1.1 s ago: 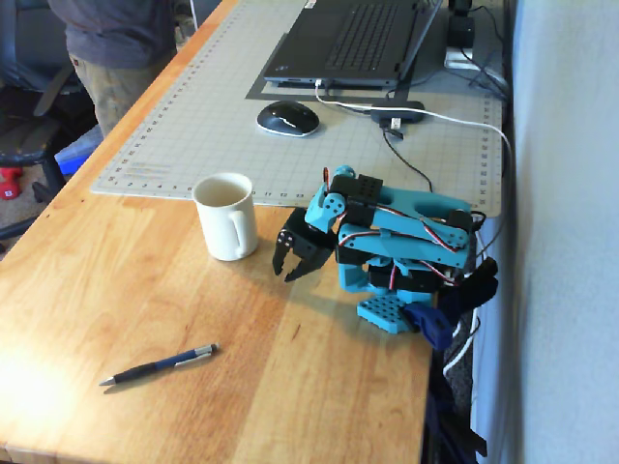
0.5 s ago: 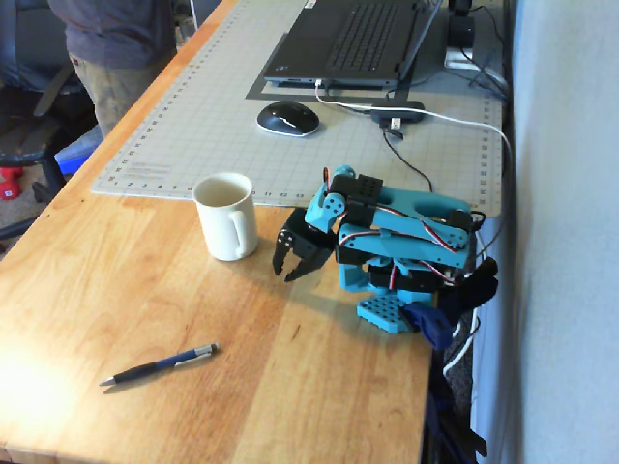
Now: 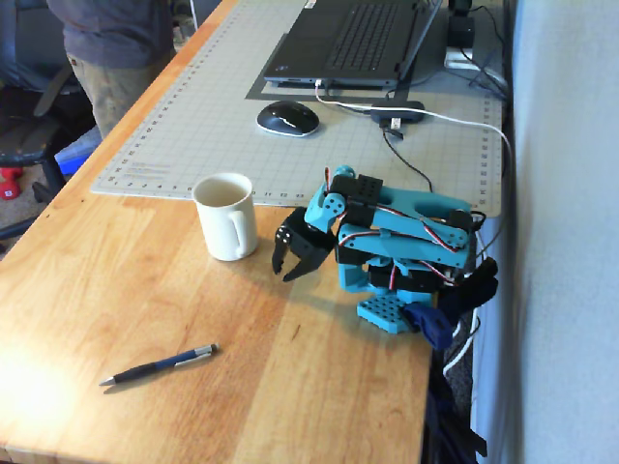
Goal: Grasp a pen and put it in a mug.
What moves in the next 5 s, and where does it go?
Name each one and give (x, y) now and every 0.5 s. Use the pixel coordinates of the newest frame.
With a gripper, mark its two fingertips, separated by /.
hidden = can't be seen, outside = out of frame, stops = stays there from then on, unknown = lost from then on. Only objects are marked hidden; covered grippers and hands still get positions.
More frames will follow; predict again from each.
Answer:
blue and black pen: (160, 365) (160, 365) (160, 365) (160, 365) (160, 365) (160, 366) (160, 368) (154, 343) (113, 277) (144, 237) (175, 197)
gripper: (283, 281)/(279, 277) (263, 261)/(260, 254) (206, 300)/(204, 280) (164, 360)/(164, 338) (156, 376)/(156, 354) (161, 376)/(162, 354) (160, 375)/(160, 370) (151, 355)/(152, 349) (107, 286)/(108, 282) (132, 151)/(134, 146) (185, 149)/(188, 143)

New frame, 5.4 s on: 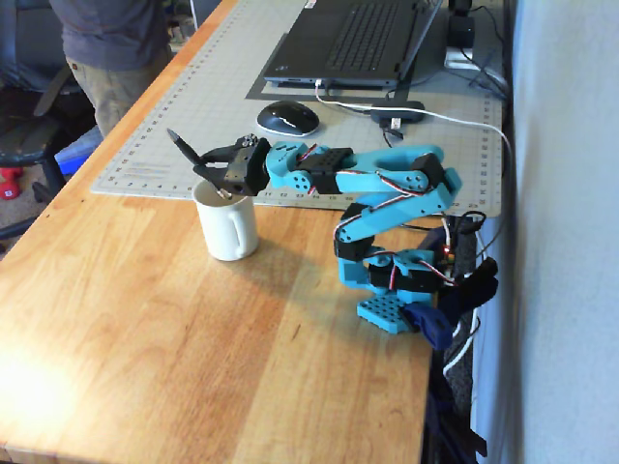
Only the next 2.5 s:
blue and black pen: (199, 164) (228, 207) (233, 211) stops
gripper: (193, 167)/(196, 161) (191, 161)/(198, 145) (181, 153)/(181, 147) (197, 206)/(196, 203) (268, 275)/(265, 274) (283, 289)/(280, 287)

